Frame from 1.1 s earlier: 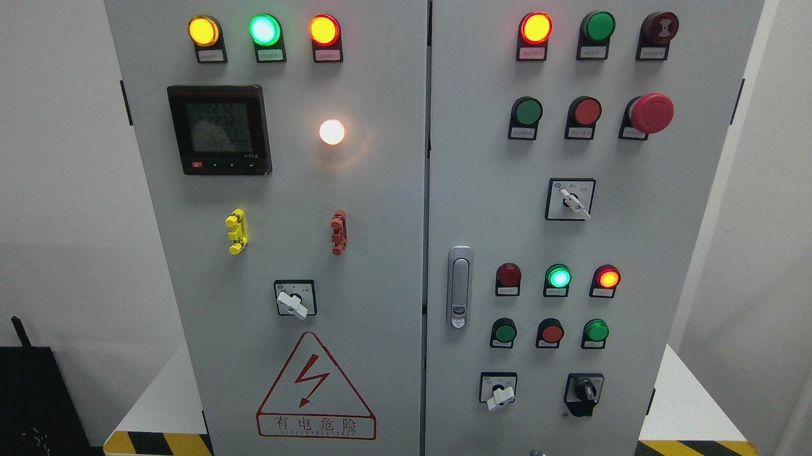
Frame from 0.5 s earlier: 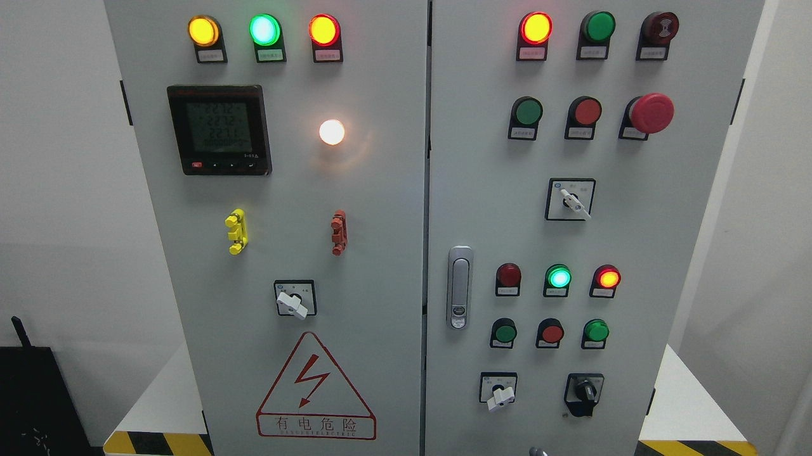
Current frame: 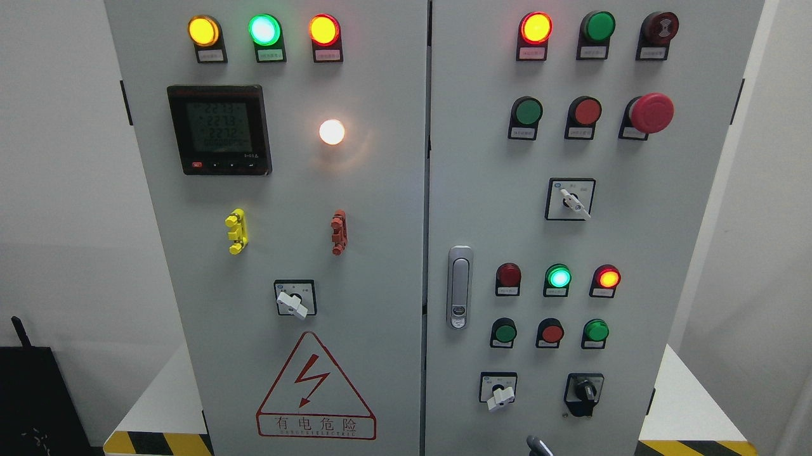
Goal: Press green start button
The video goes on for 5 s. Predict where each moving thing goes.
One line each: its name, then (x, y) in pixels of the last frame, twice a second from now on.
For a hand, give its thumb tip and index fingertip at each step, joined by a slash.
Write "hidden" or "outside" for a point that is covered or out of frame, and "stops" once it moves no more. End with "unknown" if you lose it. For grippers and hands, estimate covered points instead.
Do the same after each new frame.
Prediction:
silver robot hand: (518, 455)/(530, 440) (514, 455)/(531, 413) (510, 455)/(532, 387) (503, 451)/(532, 370) (500, 436)/(534, 360) (504, 419)/(530, 351) (502, 407)/(524, 342) (492, 402)/(511, 340) (487, 400)/(502, 334) stops

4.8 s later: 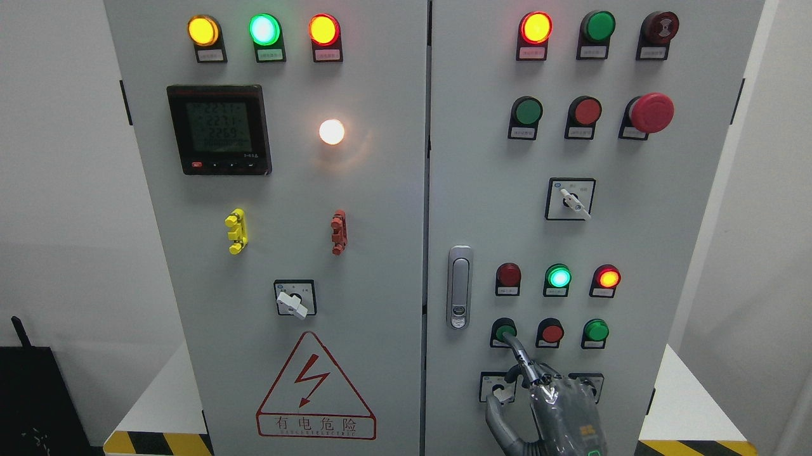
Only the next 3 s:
silver robot hand: (491, 396)/(505, 333) (491, 395)/(505, 333) (491, 395)/(503, 335) (498, 399)/(509, 343) (510, 421)/(525, 362) (520, 438)/(538, 378) (529, 451)/(550, 392)

